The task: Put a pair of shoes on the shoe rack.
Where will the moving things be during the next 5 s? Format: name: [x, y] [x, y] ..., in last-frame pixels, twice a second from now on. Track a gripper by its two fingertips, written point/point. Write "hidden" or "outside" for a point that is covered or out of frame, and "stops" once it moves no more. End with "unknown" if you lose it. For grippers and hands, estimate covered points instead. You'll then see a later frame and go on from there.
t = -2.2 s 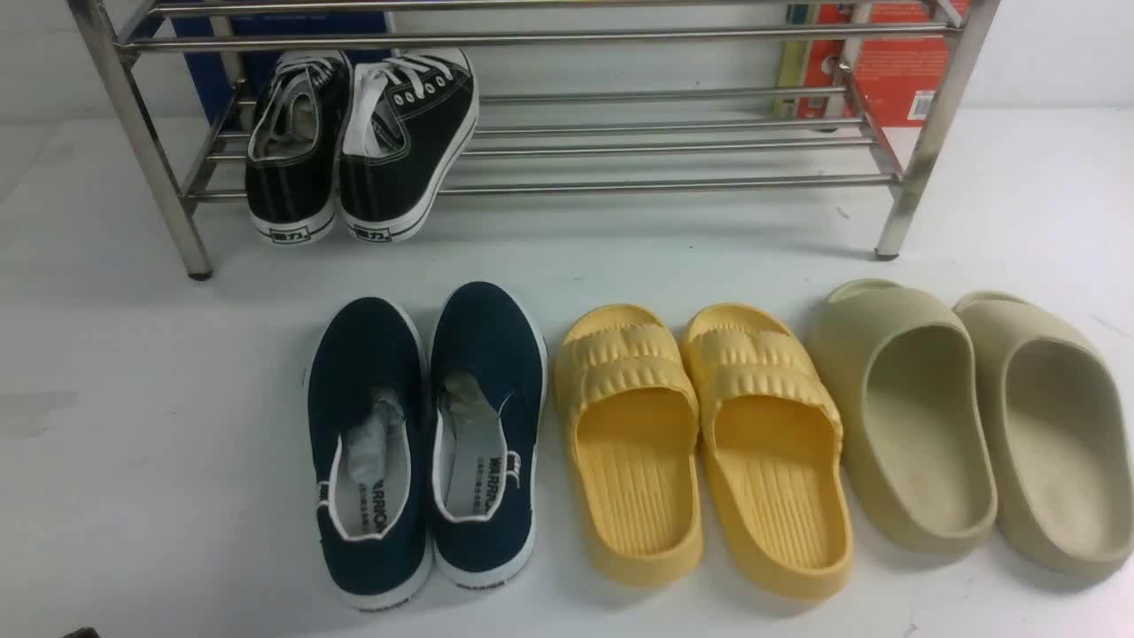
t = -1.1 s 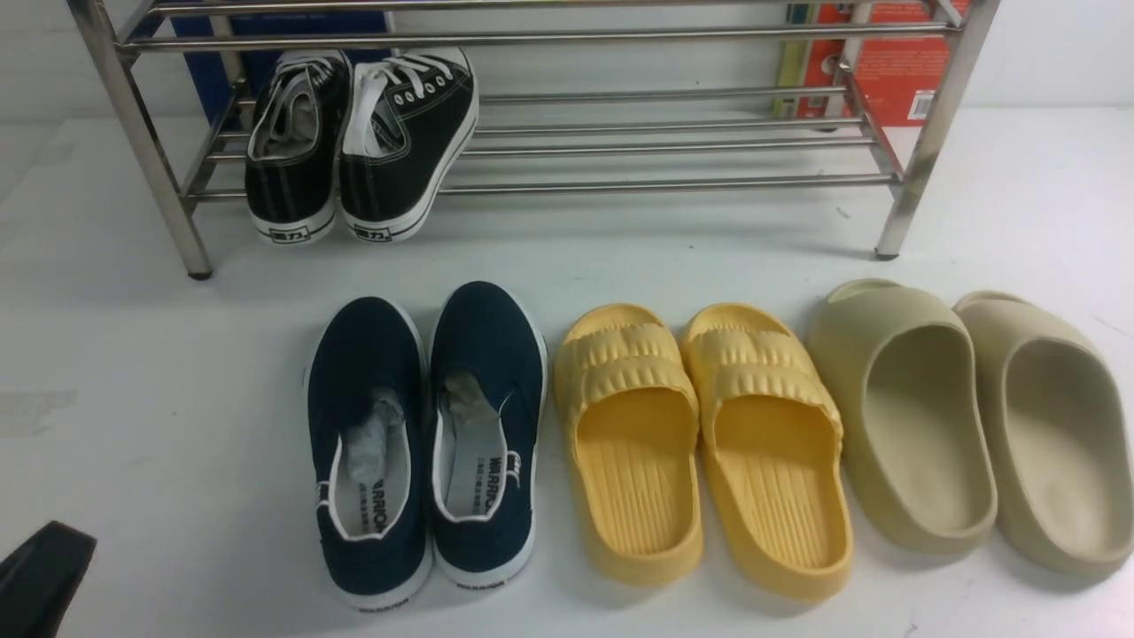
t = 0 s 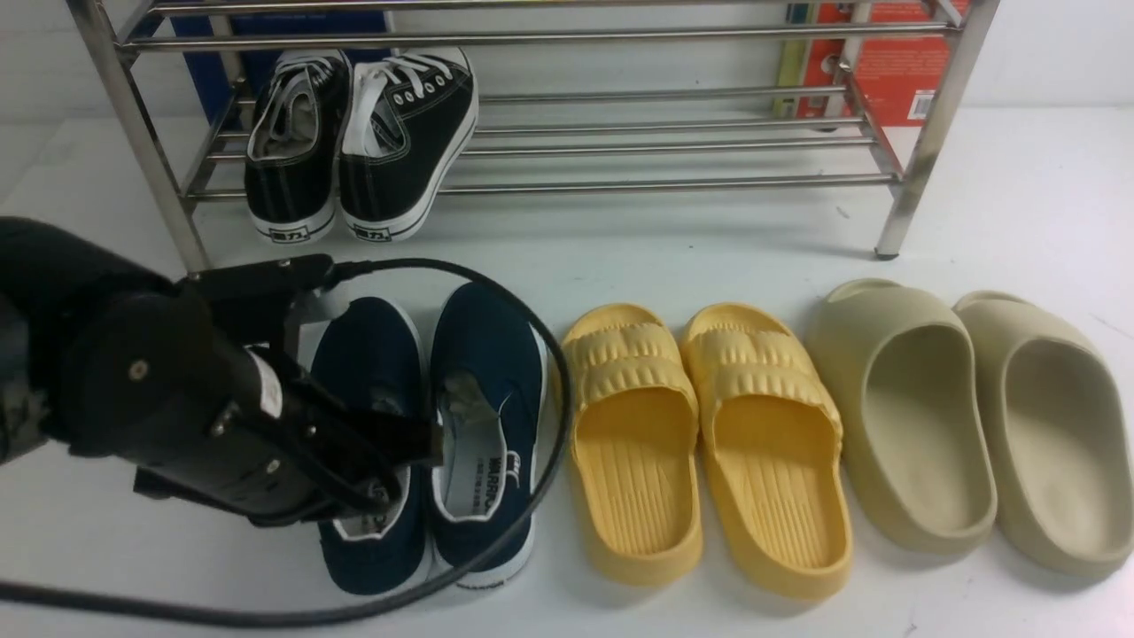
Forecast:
navy slip-on shoe: [370, 454] [372, 452] [369, 457] [428, 356] [493, 248] [539, 162] [534, 130] [531, 122] [527, 122] [526, 144] [530, 172]
robot's left gripper: [352, 498]/[352, 498] [298, 522]/[358, 509] [324, 538]/[328, 537] [303, 471]/[309, 470] [432, 293]/[436, 292] [485, 198]/[488, 197] [483, 191]/[487, 190] [484, 159]/[487, 158] [480, 167]/[483, 166] [479, 160]/[491, 157] [471, 108]/[498, 99]

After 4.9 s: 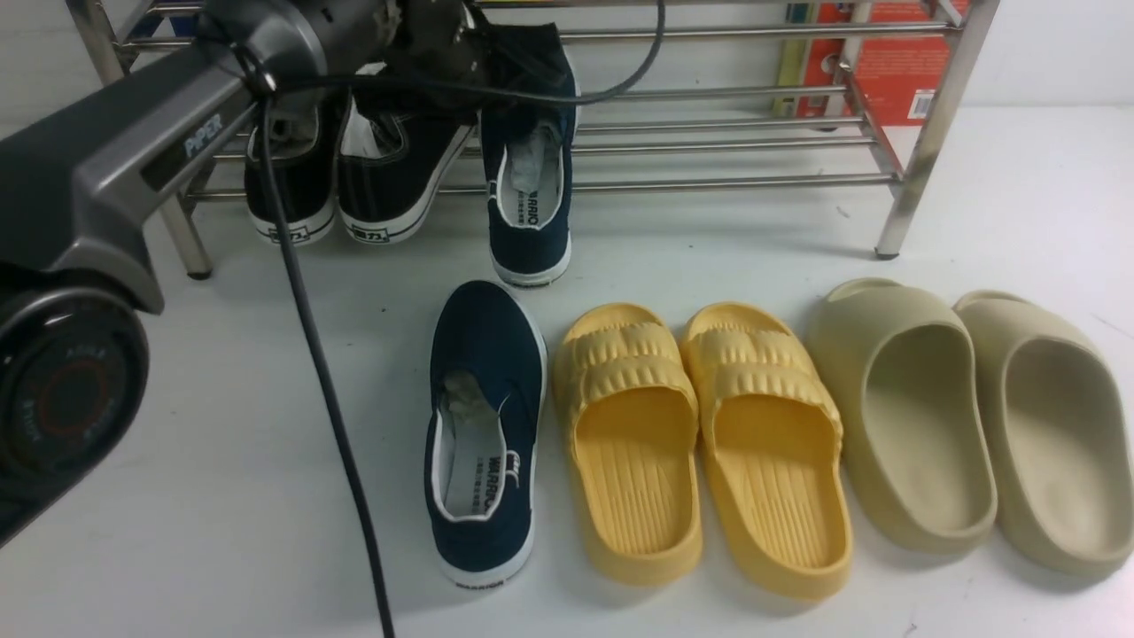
navy slip-on shoe: [530, 174] [530, 167] [530, 162] [528, 153] [528, 144] stops
robot's left gripper: [473, 111]/[500, 102] [478, 123]/[487, 121] [504, 279]/[504, 279] [519, 286]/[519, 286] [551, 264]/[552, 264] [527, 221]/[527, 221] [513, 244]/[513, 244] [503, 237]/[503, 237] [419, 262]/[419, 262] [271, 371]/[271, 371] [245, 506]/[246, 506]

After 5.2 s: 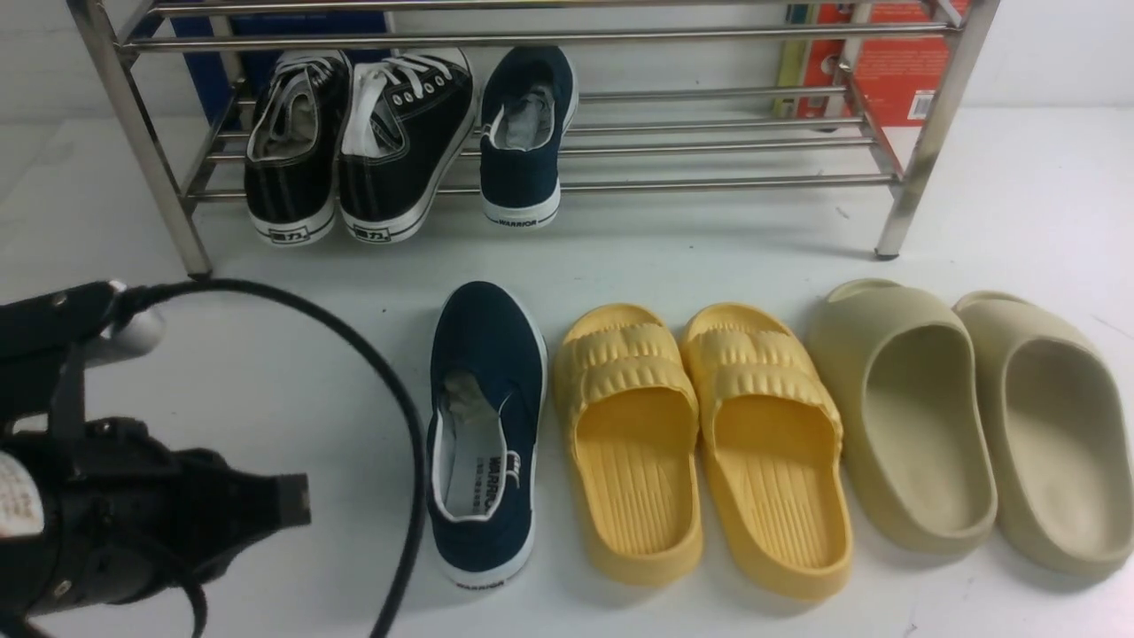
navy slip-on shoe: [485, 434] [485, 434] [485, 434] [485, 434] [478, 445] [418, 386] [434, 466] [448, 505] [454, 525] [427, 499] [423, 351]
robot's left gripper: [258, 514]/[266, 512] [481, 537]/[482, 537] [465, 495]/[529, 500] [479, 514]/[524, 516] [488, 510]/[493, 510] [445, 420]/[450, 421] [444, 485]/[449, 487] [456, 573]/[461, 573] [455, 579]/[505, 580] [476, 591]/[479, 591] [457, 409]/[461, 409]

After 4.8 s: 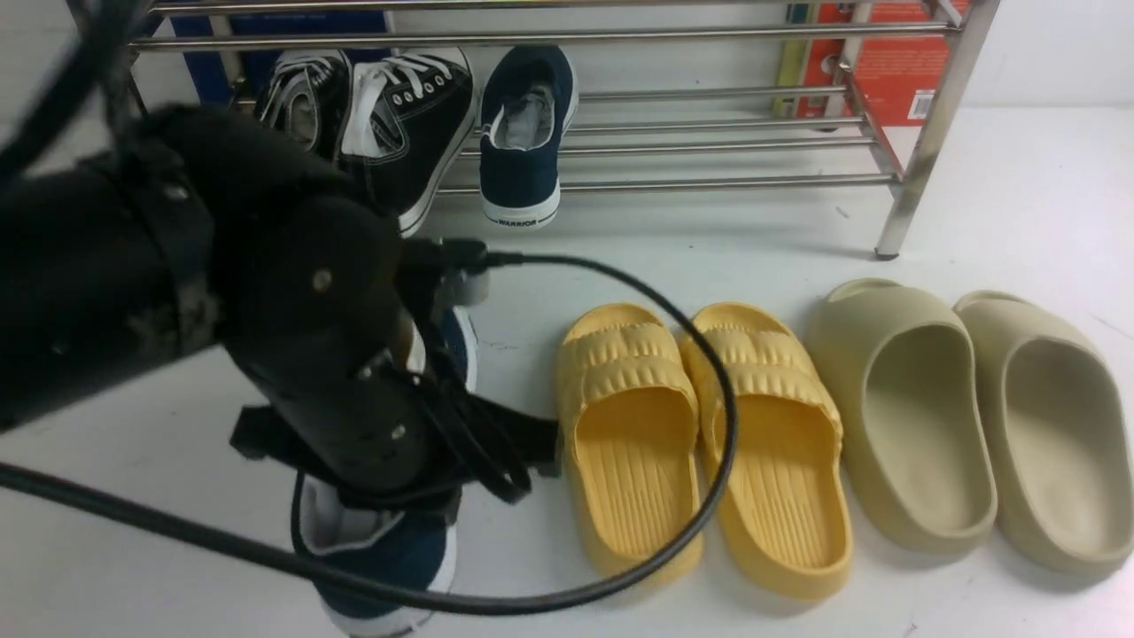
navy slip-on shoe: [388, 455] [531, 306] [622, 234] [635, 192] [636, 169] stops
robot's left gripper: [437, 507]/[441, 507] [566, 353]/[570, 354] [679, 258]/[681, 259] [659, 216]/[662, 216] [668, 174]/[671, 175] [666, 177]/[669, 177] [667, 174]/[670, 175] [664, 171]/[673, 172] [661, 158]/[682, 161] [665, 111]/[696, 111] [699, 241]/[699, 241]

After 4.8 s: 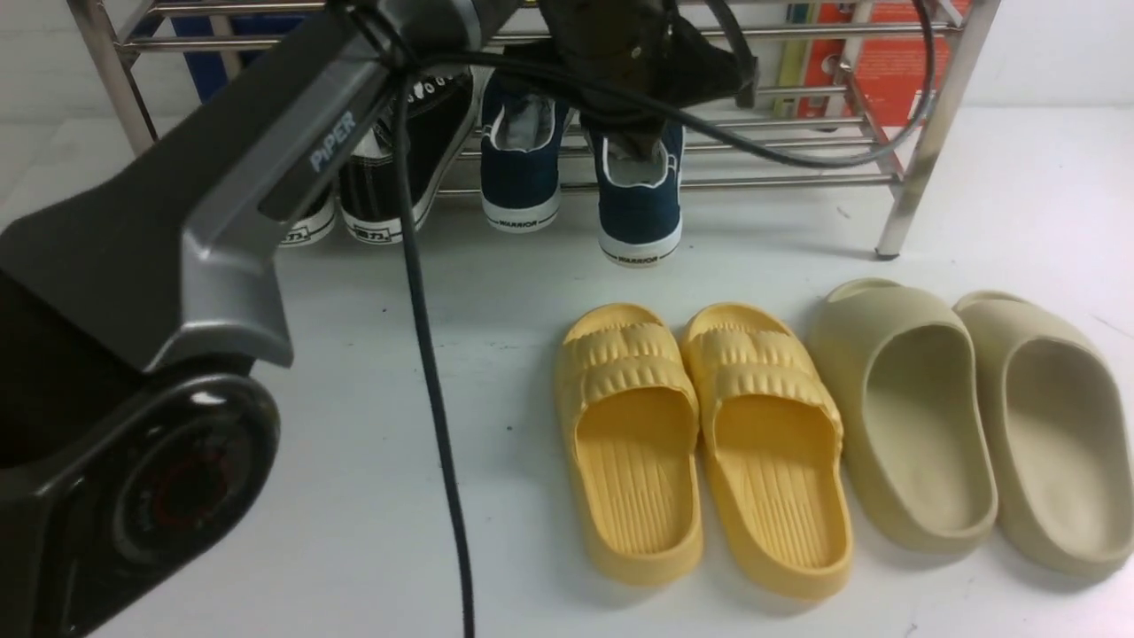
navy slip-on shoe: [638, 161] [638, 161] [636, 152] [633, 135] stops
robot's left gripper: [653, 149]/[654, 149] [654, 313]/[654, 313] [650, 253]/[650, 253] [648, 212]/[648, 212] [641, 183]/[641, 183] [637, 215]/[637, 215] [545, 303]/[545, 303] [393, 413]/[393, 413] [340, 486]/[341, 486] [346, 481]/[346, 481] [112, 478]/[112, 478]

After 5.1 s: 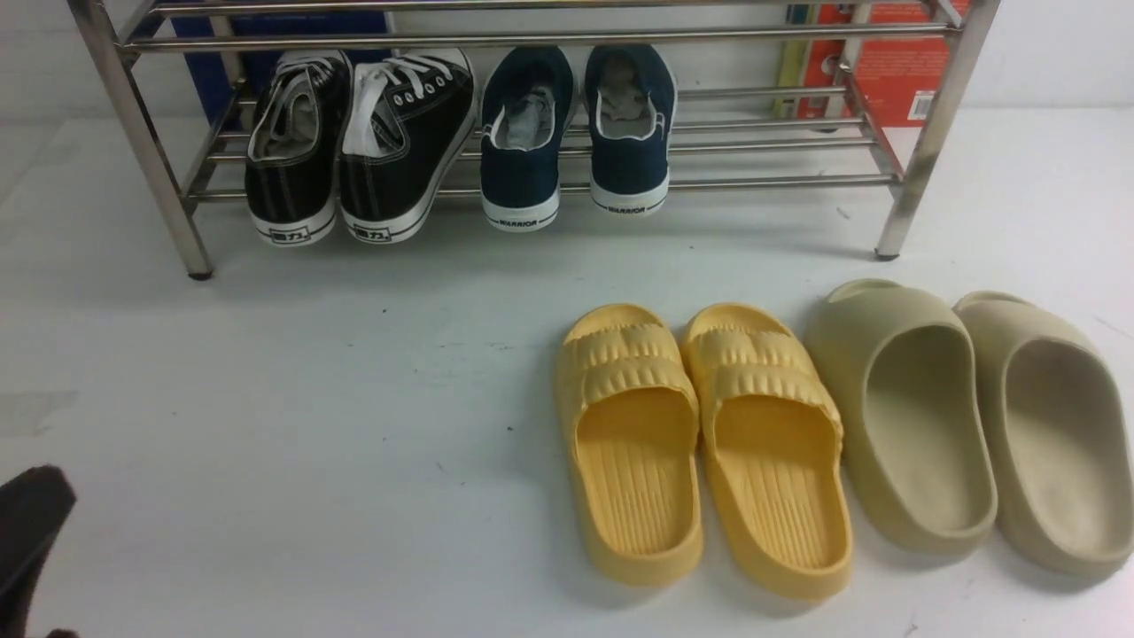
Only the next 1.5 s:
robot's left gripper: [58, 491]/[58, 491] [33, 618]/[33, 618] outside outside

